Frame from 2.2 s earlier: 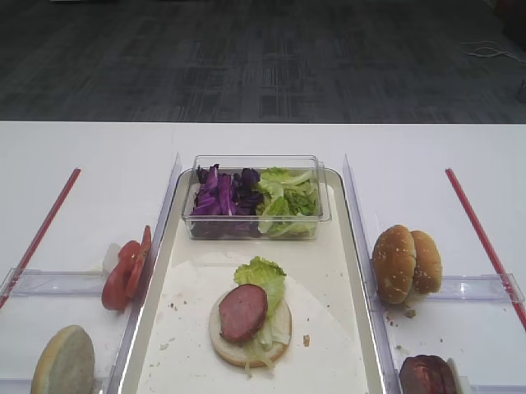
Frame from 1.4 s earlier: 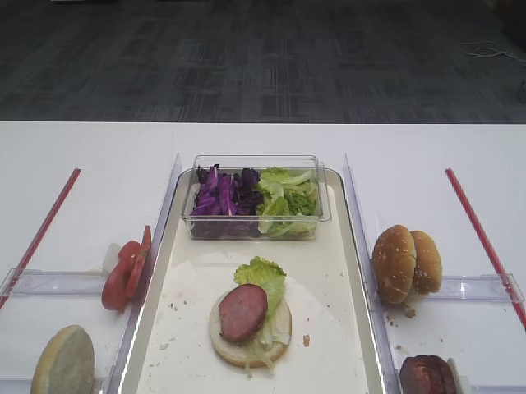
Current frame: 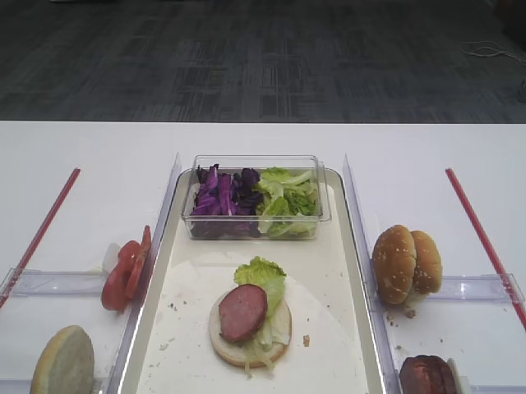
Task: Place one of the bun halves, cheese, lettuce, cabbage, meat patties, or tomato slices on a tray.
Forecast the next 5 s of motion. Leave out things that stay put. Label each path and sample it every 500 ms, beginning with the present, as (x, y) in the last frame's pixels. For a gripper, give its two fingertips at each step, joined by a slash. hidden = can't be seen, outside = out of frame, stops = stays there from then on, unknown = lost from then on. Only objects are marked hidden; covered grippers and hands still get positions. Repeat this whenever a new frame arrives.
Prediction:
purple cabbage strip: (225, 195) (225, 195) (225, 195) (225, 195) (225, 195) (225, 195) (225, 195) (225, 195) (226, 195) (227, 191) (229, 184)
robot's left gripper: outside outside (21, 142)/(61, 140) (62, 133)/(96, 132) (73, 145)/(106, 144) (151, 152)/(181, 153) (213, 177)/(241, 179) (225, 197)/(248, 198) (228, 205)/(244, 206) (231, 207)/(234, 207) (232, 189)/(235, 189)

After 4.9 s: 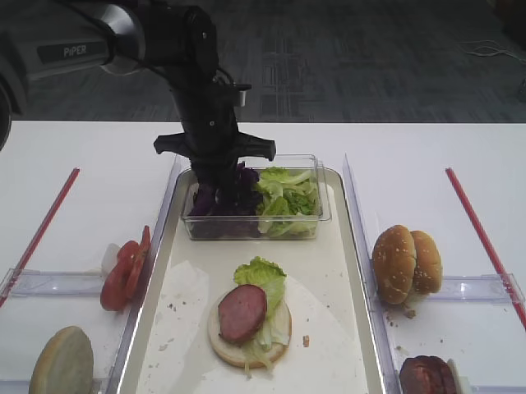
purple cabbage strip: (228, 187) (232, 170) (244, 169) (245, 194) (250, 237) (260, 266) (258, 275) (256, 283) stops
robot's left gripper: (231, 194)/(233, 195) (234, 182)/(236, 183) (242, 171)/(245, 171) (242, 201)/(244, 202) (245, 261)/(247, 262) (256, 275)/(259, 276) (241, 296)/(244, 298) (250, 299)/(253, 300) stops

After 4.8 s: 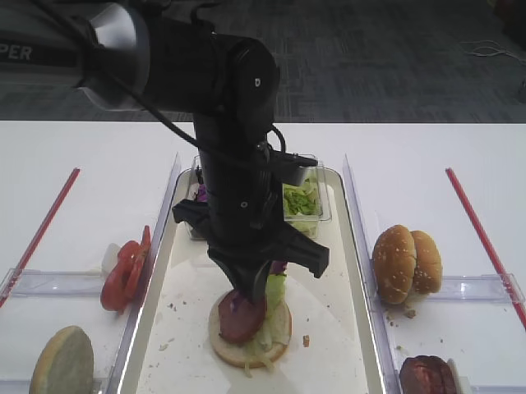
purple cabbage strip: (256, 284) (262, 290) (267, 294) (272, 299) (276, 302) stops
robot's left gripper: (251, 299)/(255, 301) (250, 299)/(257, 302) (243, 297)/(263, 306) (235, 294)/(271, 310) (243, 281)/(280, 296) (246, 268)/(283, 283) (249, 251)/(286, 265) (188, 201)/(223, 209) (78, 162)/(114, 163) (50, 157)/(87, 156) (41, 156)/(80, 156)

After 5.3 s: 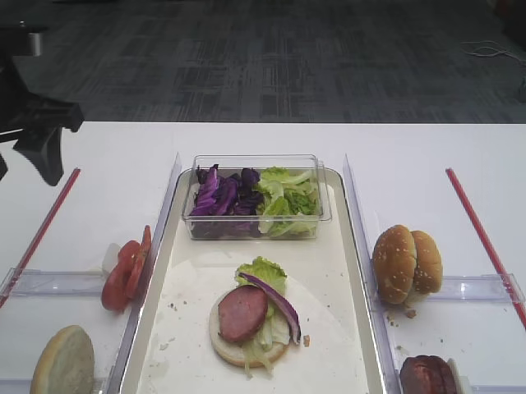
robot's left gripper: (4, 181)/(46, 181) outside outside outside stops

